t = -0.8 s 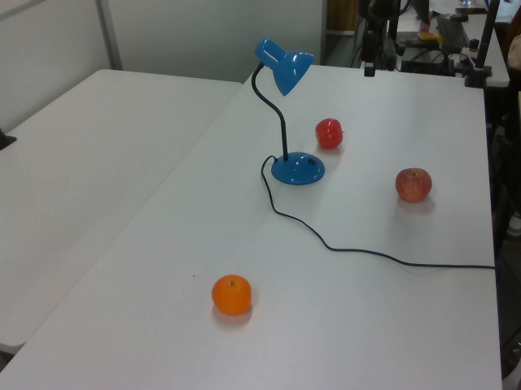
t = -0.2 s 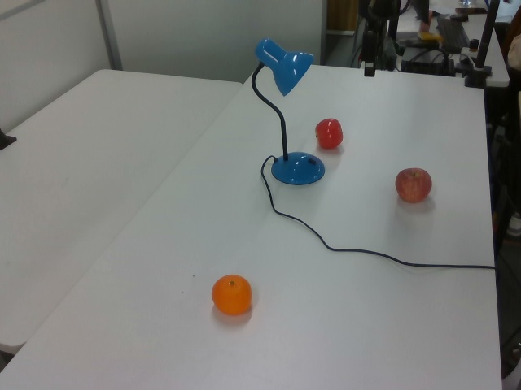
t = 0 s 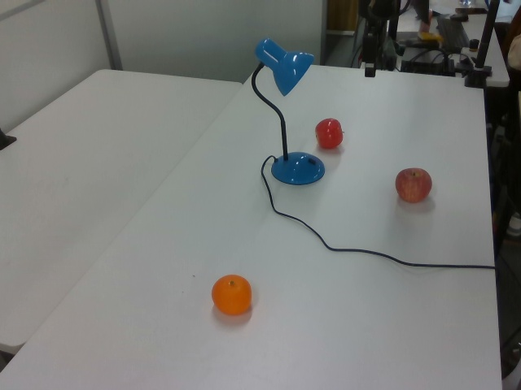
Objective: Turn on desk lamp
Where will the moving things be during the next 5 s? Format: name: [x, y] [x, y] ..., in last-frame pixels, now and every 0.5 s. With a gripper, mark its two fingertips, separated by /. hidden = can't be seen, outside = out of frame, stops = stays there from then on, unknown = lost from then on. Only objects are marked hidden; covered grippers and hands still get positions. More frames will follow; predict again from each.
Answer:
gripper: [376, 60]/[370, 75] [373, 70]/[373, 71] [374, 79]/[374, 79] [360, 115]/[360, 115] [343, 145]/[343, 145] [324, 155]/[324, 156] [318, 153]/[318, 153] [315, 154]/[315, 154] [313, 157]/[313, 157] stops

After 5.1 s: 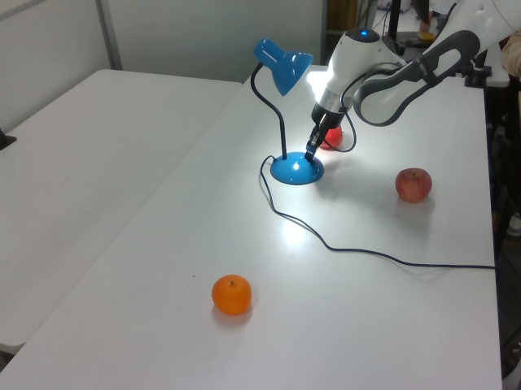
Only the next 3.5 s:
gripper: [309, 158]/[309, 158] [308, 158]/[308, 158] [317, 158]/[317, 158] [345, 146]/[345, 146] [364, 101]/[364, 101] [367, 78]/[364, 85] [375, 61]/[366, 79] [377, 59]/[367, 77]

